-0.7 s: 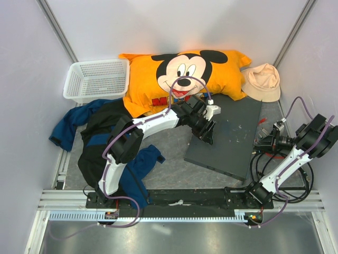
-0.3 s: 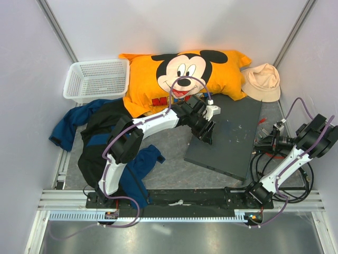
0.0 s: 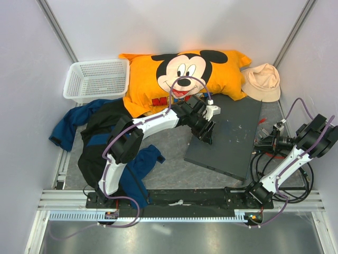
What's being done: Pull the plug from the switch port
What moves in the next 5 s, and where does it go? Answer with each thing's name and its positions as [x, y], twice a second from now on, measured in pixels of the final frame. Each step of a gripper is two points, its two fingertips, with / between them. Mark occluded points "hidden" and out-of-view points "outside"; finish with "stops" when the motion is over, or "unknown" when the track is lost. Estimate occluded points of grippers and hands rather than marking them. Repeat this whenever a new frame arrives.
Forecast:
robot's left gripper: [207, 139]/[211, 144] [207, 140]/[211, 144] [207, 140]/[211, 144] [207, 140]/[211, 145] [207, 142]/[211, 146] [207, 142]/[211, 146] [207, 142]/[212, 147] [207, 142]/[211, 146] [204, 138]/[209, 142] [199, 135]/[203, 139] [196, 135]/[200, 139]
robot's right gripper: [255, 145]/[255, 146] [255, 146]/[255, 147] [254, 145]/[254, 147] [253, 145]/[253, 145] [255, 146]/[255, 146] [259, 148]/[259, 148] [266, 157]/[268, 157] [269, 147]/[274, 139] [256, 102]/[270, 89] [255, 137]/[256, 121] [257, 154]/[255, 143]

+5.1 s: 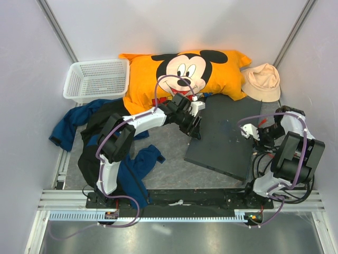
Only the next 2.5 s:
robot's left gripper: [196, 135]/[200, 139] [196, 135]/[200, 139] [196, 135]/[200, 139] [196, 135]/[200, 139] [195, 133]/[200, 137] [182, 104]/[193, 112]
robot's right gripper: [257, 153]/[255, 143] [257, 150]/[256, 142] [256, 148]/[256, 147] [276, 157]/[276, 157] [276, 148]/[284, 134] [267, 90]/[285, 86]

